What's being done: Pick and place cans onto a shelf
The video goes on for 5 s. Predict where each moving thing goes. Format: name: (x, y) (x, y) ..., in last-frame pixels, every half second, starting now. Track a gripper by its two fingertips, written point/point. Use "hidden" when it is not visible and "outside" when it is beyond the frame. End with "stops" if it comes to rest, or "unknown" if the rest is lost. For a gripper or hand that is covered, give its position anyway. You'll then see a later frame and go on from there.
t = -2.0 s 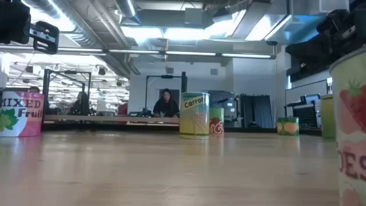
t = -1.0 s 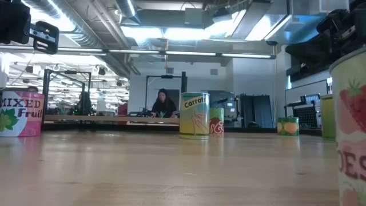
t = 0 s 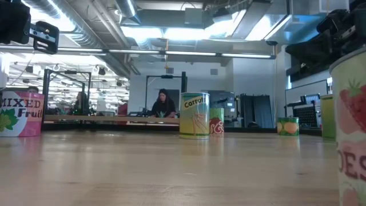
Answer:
robot's left gripper: (23, 9)/(23, 9) (51, 12)/(51, 12) outside outside outside outside outside (142, 7)/(142, 2) (171, 38)/(170, 37) (185, 72)/(183, 73) (189, 78)/(187, 79)
robot's right gripper: (286, 50)/(285, 51) (286, 50)/(285, 51) (287, 39)/(286, 40) (304, 9)/(303, 10) (301, 3)/(301, 5) outside outside outside/(297, 1) stops

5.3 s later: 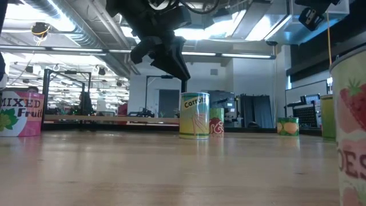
yellow carrots can: (194, 116) (197, 116) (199, 116) (196, 111) (191, 99) (185, 87) (168, 68) (149, 49) (125, 46) (102, 59) (94, 89)
robot's left gripper: (189, 78)/(187, 80) (194, 89)/(192, 91) (194, 99)/(193, 101) (193, 101)/(193, 101) (190, 94)/(189, 94) (189, 66)/(189, 66) (184, 32)/(184, 32) (163, 22)/(163, 22) (134, 28)/(134, 28) (112, 46)/(112, 46) (106, 78)/(106, 78)

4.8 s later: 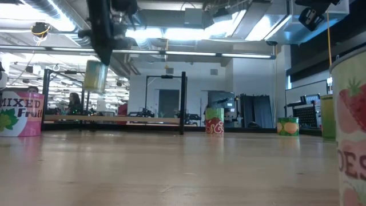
yellow carrots can: (95, 77) (91, 93) (87, 99) (87, 101) stops
robot's left gripper: (107, 65)/(107, 65) (102, 84)/(102, 84) (99, 87)/(99, 87) (99, 89)/(99, 89) (98, 89)/(100, 89) (110, 73)/(112, 73) (92, 83)/(92, 83) (90, 92)/(90, 92) (89, 93)/(89, 93) (93, 93)/(93, 93) (83, 92)/(83, 92)

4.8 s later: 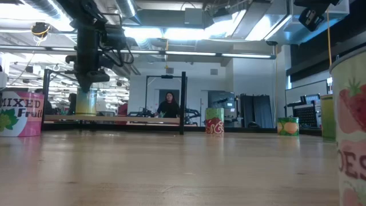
robot's left gripper: (85, 92)/(85, 92) (84, 94)/(84, 94) (89, 95)/(89, 95) (123, 58)/(123, 58) (140, 28)/(140, 28) (139, 18)/(139, 18) outside outside stops
robot's right gripper: (296, 3)/(295, 4) (296, 3)/(295, 4) (296, 2)/(295, 4) (294, 0)/(293, 2) outside outside (336, 7)/(336, 9) (322, 20)/(321, 22) (323, 20)/(321, 23) (351, 43)/(345, 48) (354, 82)/(348, 85)

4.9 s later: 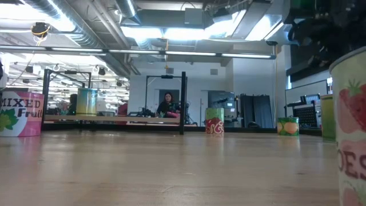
yellow-green can: (337, 117) (337, 117) (337, 117) (336, 117) (332, 117) (324, 117) (308, 107) (268, 99) (210, 105) (206, 115) (206, 115)
robot's right gripper: (356, 79)/(350, 83) (343, 87)/(338, 89) (338, 92)/(335, 94) (338, 98)/(335, 100) (333, 100)/(331, 101) (330, 100)/(330, 100) (307, 81)/(307, 81) (265, 77)/(265, 77) (214, 84)/(214, 84) (210, 95)/(210, 95) (209, 86)/(207, 86)

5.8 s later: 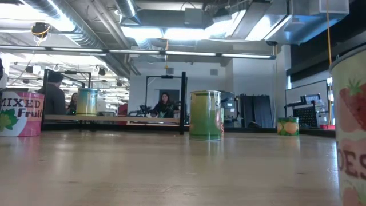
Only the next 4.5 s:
yellow-green can: (205, 116) (205, 116) (205, 116) (206, 116) (206, 116) (207, 116) (201, 100) (186, 63) (138, 64) (117, 73)
robot's left gripper: outside (173, 23)/(172, 22) (191, 61)/(188, 61) (199, 79)/(196, 80) (201, 93)/(198, 94) (198, 96)/(198, 96) (195, 91)/(195, 91) (179, 41)/(179, 41) (139, 46)/(139, 46) (122, 58)/(122, 58)

